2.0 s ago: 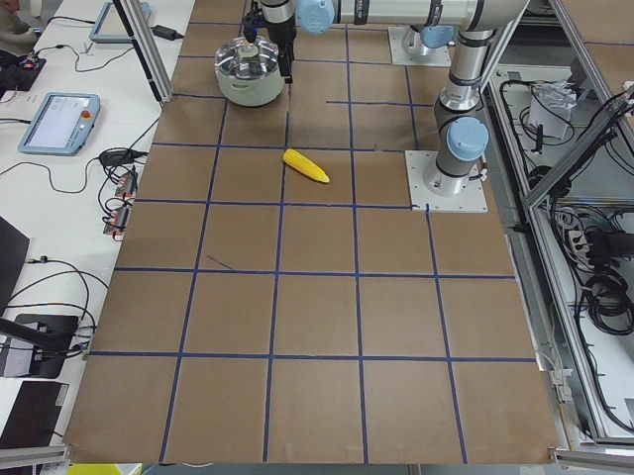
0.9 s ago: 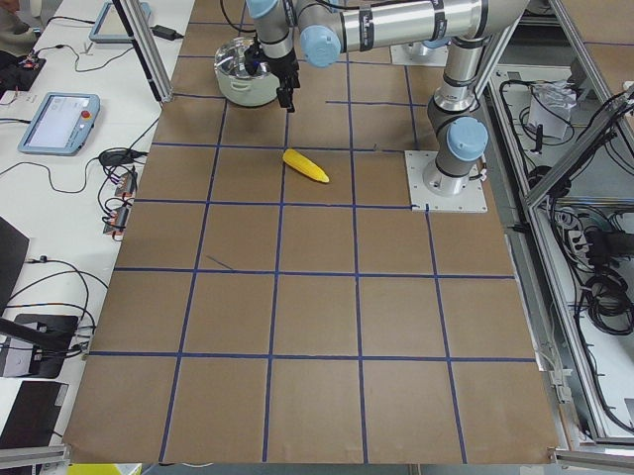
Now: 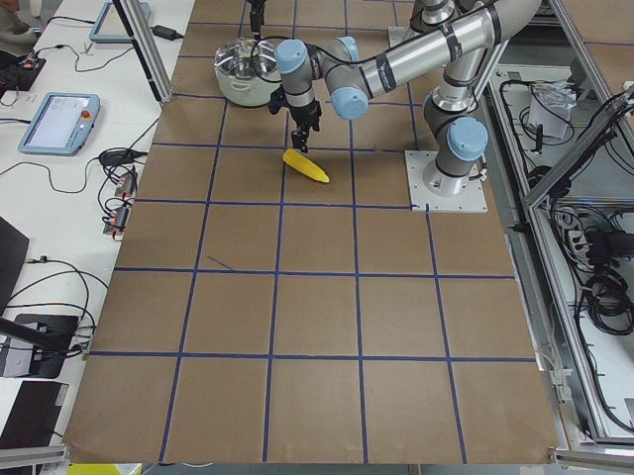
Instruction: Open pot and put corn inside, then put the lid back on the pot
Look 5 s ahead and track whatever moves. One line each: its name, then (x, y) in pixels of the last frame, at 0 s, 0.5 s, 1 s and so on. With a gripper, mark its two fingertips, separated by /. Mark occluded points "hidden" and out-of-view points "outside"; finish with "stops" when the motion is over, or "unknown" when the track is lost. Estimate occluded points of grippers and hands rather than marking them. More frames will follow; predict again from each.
yellow corn cob: (306, 165) (306, 165) (306, 165) (306, 165) (306, 165) (306, 165) (307, 164) (305, 155) (287, 106) (269, 57) (264, 43)
glass pot lid: (247, 56) (247, 56) (247, 56) (247, 56) (248, 51) (249, 43) (254, 20) (259, 0) hidden hidden hidden
robot's left gripper: (306, 152)/(316, 132) (307, 162)/(317, 145) (310, 167)/(321, 150) (307, 172)/(319, 154) (302, 174)/(314, 158) (300, 171)/(311, 155) (298, 171)/(310, 156) (301, 166)/(307, 157) (293, 134)/(295, 129) (266, 64)/(267, 59) (245, 32)/(246, 28)
robot's right gripper: (259, 41)/(262, 27) (253, 53)/(257, 38) (250, 57)/(254, 44) (245, 55)/(249, 44) (247, 56)/(250, 48) (248, 40)/(251, 32) (254, 3)/outside outside stops

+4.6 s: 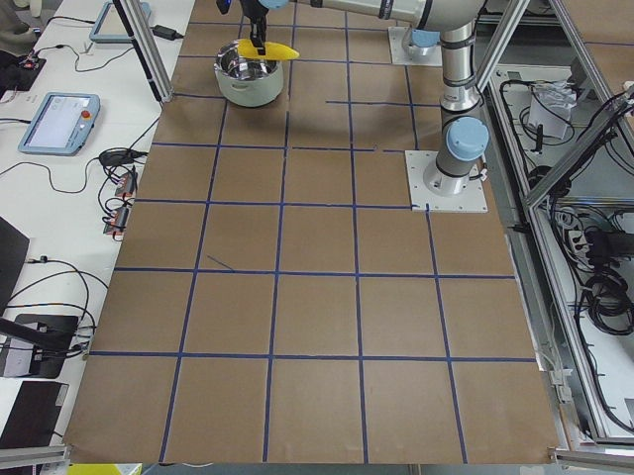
yellow corn cob: (266, 50) (263, 42) (260, 34) (260, 39) (260, 47) (258, 59) (255, 68) (253, 72) stops
glass pot lid: hidden hidden hidden hidden hidden hidden hidden hidden hidden (259, 9) (255, 24)
robot's left gripper: (262, 56)/(263, 51) (245, 31)/(245, 27) (256, 38)/(257, 35) (260, 47)/(260, 44) (257, 48)/(257, 45) (254, 49)/(255, 43) (252, 51)/(254, 36) (249, 50)/(253, 35) (245, 45)/(250, 28) (246, 52)/(251, 33) (238, 56)/(243, 38)
robot's right gripper: outside outside outside outside outside outside outside outside outside outside (250, 22)/(252, 15)

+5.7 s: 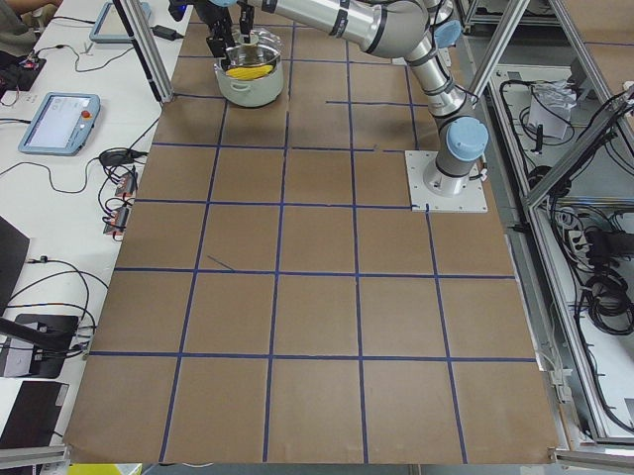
robot's left gripper: (229, 64)/(233, 47) (270, 46)/(273, 29) (286, 84)/(290, 65) (292, 88)/(296, 66) (293, 86)/(297, 64) (296, 85)/(299, 63) (299, 85)/(302, 64) stops
robot's right gripper: (248, 44)/(250, 36) (249, 49)/(251, 41) (246, 52)/(248, 45) (246, 54)/(248, 47) (246, 54)/(249, 45) (243, 50)/(247, 36) (242, 46)/(245, 32) (242, 41)/(245, 27) (253, 24)/(255, 10) (265, 12)/outside (271, 0)/outside

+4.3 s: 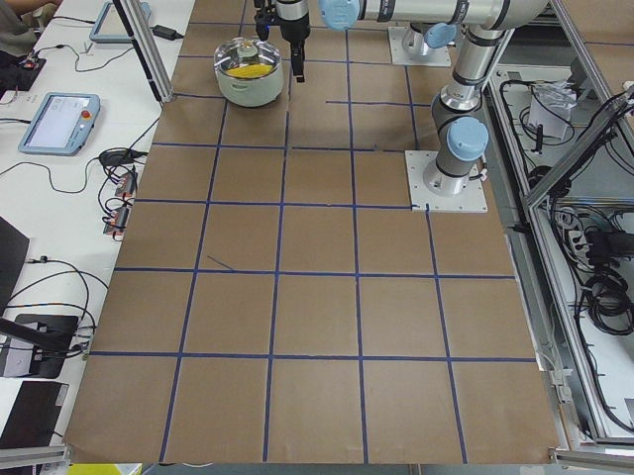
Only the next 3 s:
robot's right gripper: (260, 18)/(262, 4) (269, 4)/outside outside outside outside outside outside

